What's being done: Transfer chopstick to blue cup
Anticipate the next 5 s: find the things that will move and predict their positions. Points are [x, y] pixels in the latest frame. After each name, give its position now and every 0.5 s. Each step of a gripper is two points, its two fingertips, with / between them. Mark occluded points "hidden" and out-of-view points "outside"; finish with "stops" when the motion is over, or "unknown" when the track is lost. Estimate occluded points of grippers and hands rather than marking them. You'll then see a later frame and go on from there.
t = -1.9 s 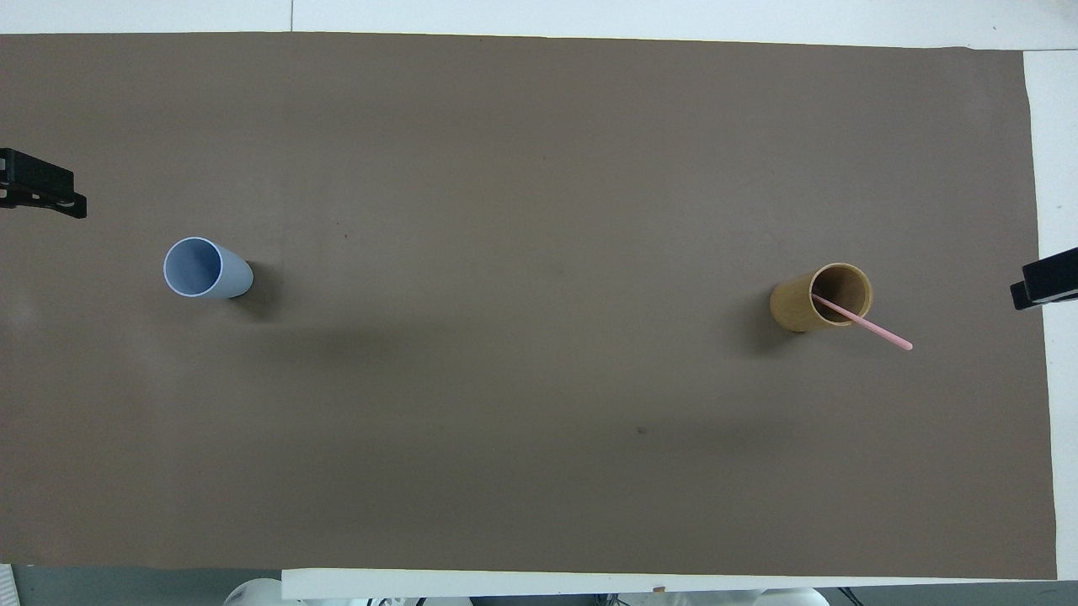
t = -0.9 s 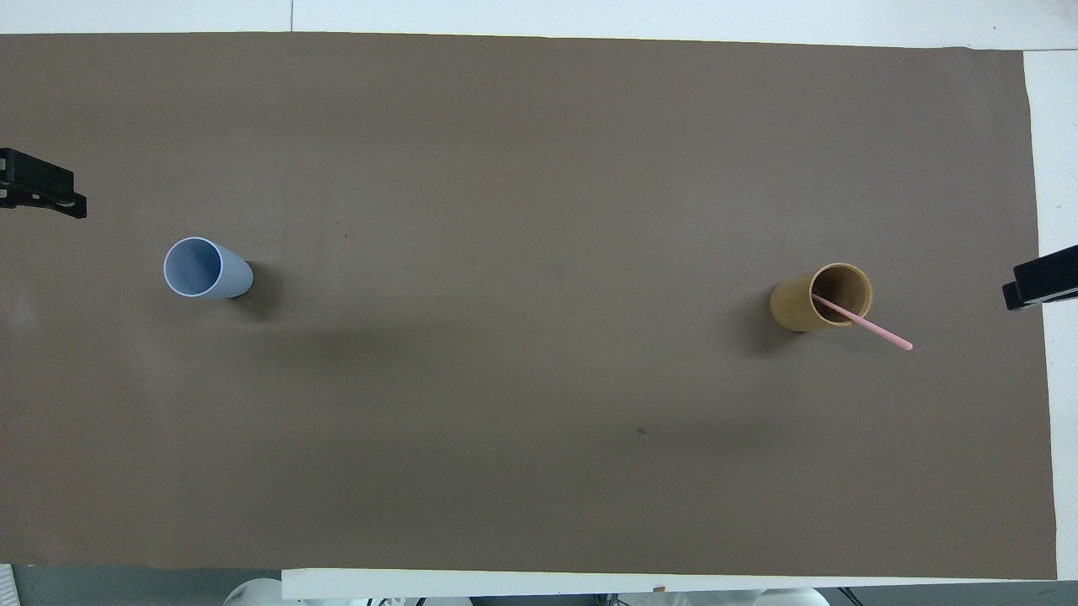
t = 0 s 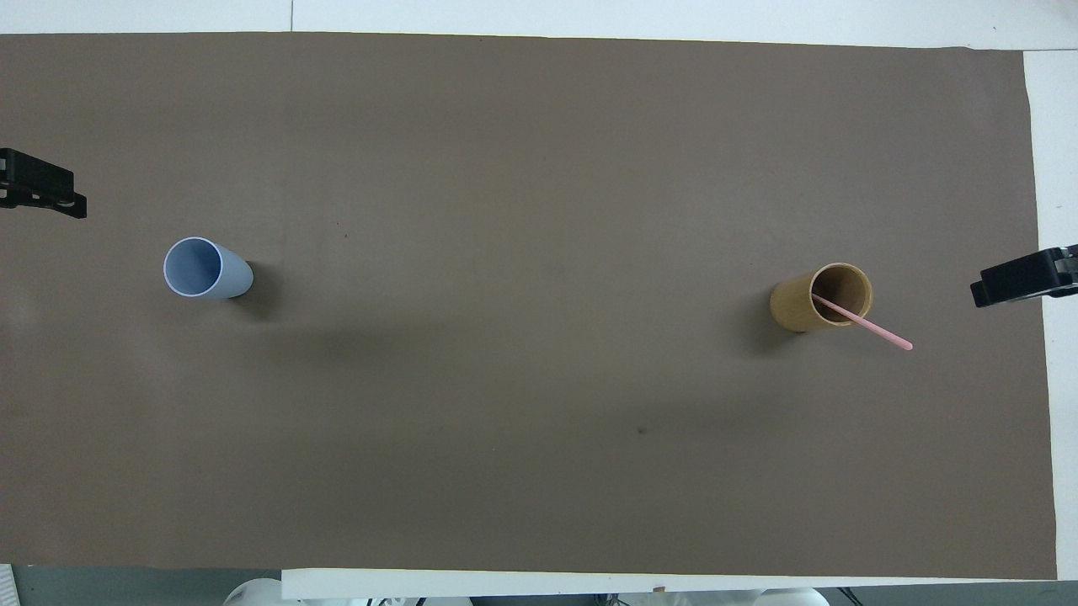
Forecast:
pink chopstick: [854, 316] [854, 316] [854, 316] [854, 316] [854, 316] [854, 316] [854, 316] [854, 316] [854, 316] [867, 311] [918, 300]
robot's left gripper: [71, 205]/outside [71, 205]/outside [71, 205]/outside [71, 206]/outside [71, 206]/outside [71, 206]/outside [72, 209]/outside [74, 210]/outside [89, 201]/[1, 212] [179, 255]/[112, 266] [180, 274]/[159, 278]
robot's right gripper: [1076, 278]/[979, 294] [955, 266]/[879, 284] [888, 297]/[830, 316] [876, 309]/[828, 325] [877, 315]/[833, 331] [877, 320]/[836, 334] [875, 321]/[839, 334] [872, 325]/[844, 335] [863, 330]/[858, 332] [888, 328]/[883, 330] [936, 313]/[930, 315]

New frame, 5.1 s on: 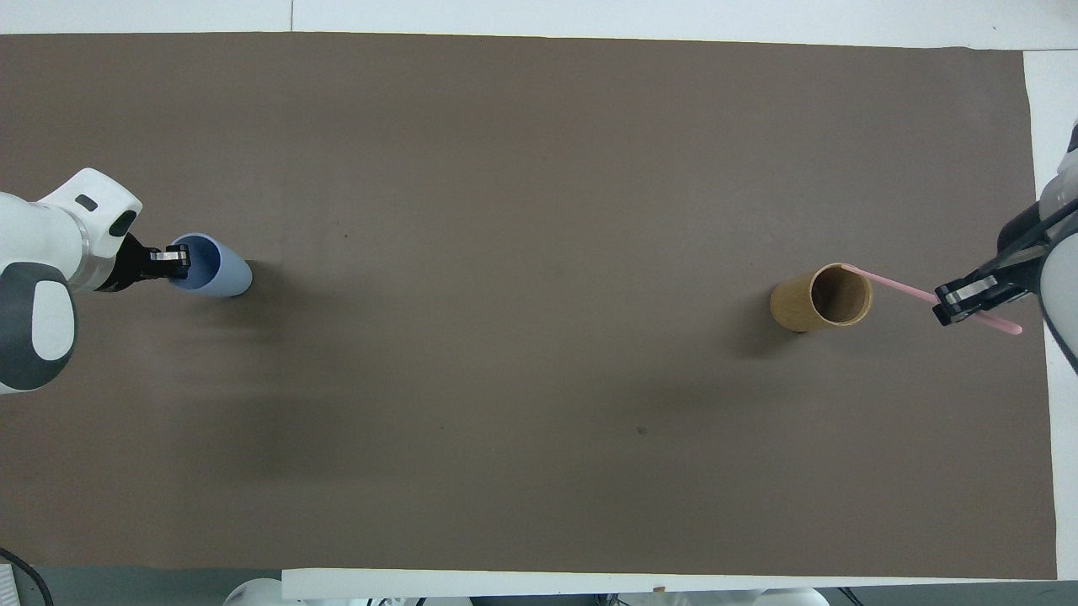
pink chopstick: [930, 298] [988, 307] [975, 298] [958, 300] [765, 272] [549, 304] [475, 344] [458, 371] [457, 355] [453, 345] [453, 345]
blue cup: [209, 266] [394, 272] [446, 311] stops
robot's left gripper: [178, 268]/[169, 270] [383, 285]/[380, 286] [428, 306]/[409, 313] [349, 237]/[278, 268] [32, 225]/outside [59, 229]/outside stops
robot's right gripper: [947, 313]/[940, 315] [1037, 329]/[1029, 332] [1009, 317]/[1002, 319] [996, 319]/[989, 322] [782, 285]/[776, 285] [548, 321]/[542, 320] [480, 362]/[474, 361] [459, 388]/[453, 386] [465, 370]/[456, 367] [585, 281]/[521, 257] [862, 238]/[768, 229]

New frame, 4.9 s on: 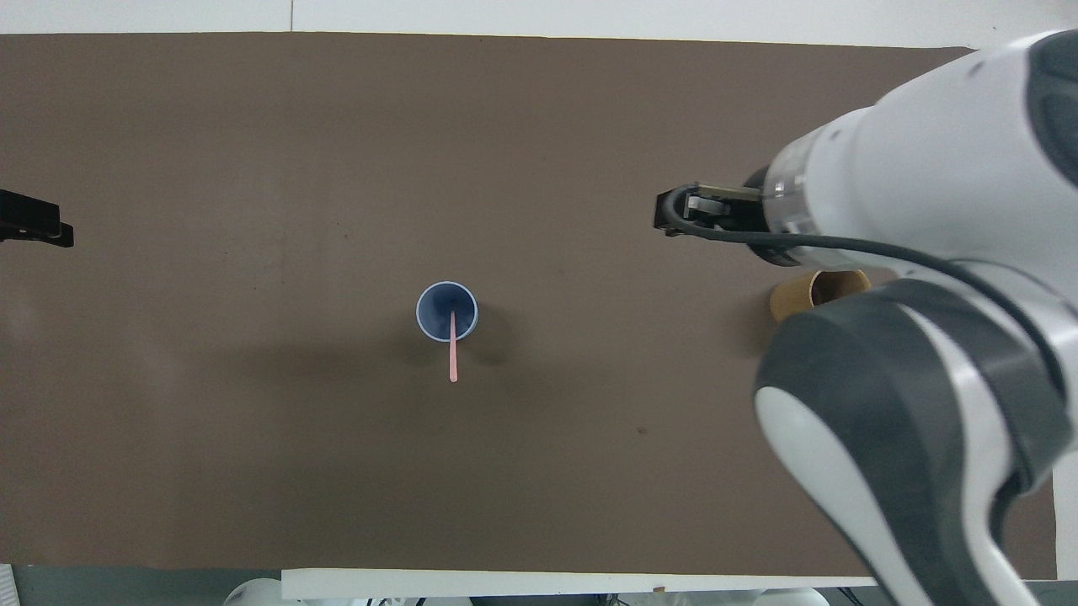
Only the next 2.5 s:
robot's left gripper: [58, 234]/outside [58, 234]/outside [58, 235]/outside [58, 235]/outside [45, 251]/outside [19, 267]/outside
robot's right gripper: [768, 242]/[680, 227] outside/[991, 246] outside/[1022, 257] outside/[1014, 263] outside/[1000, 268] outside/[1008, 264]

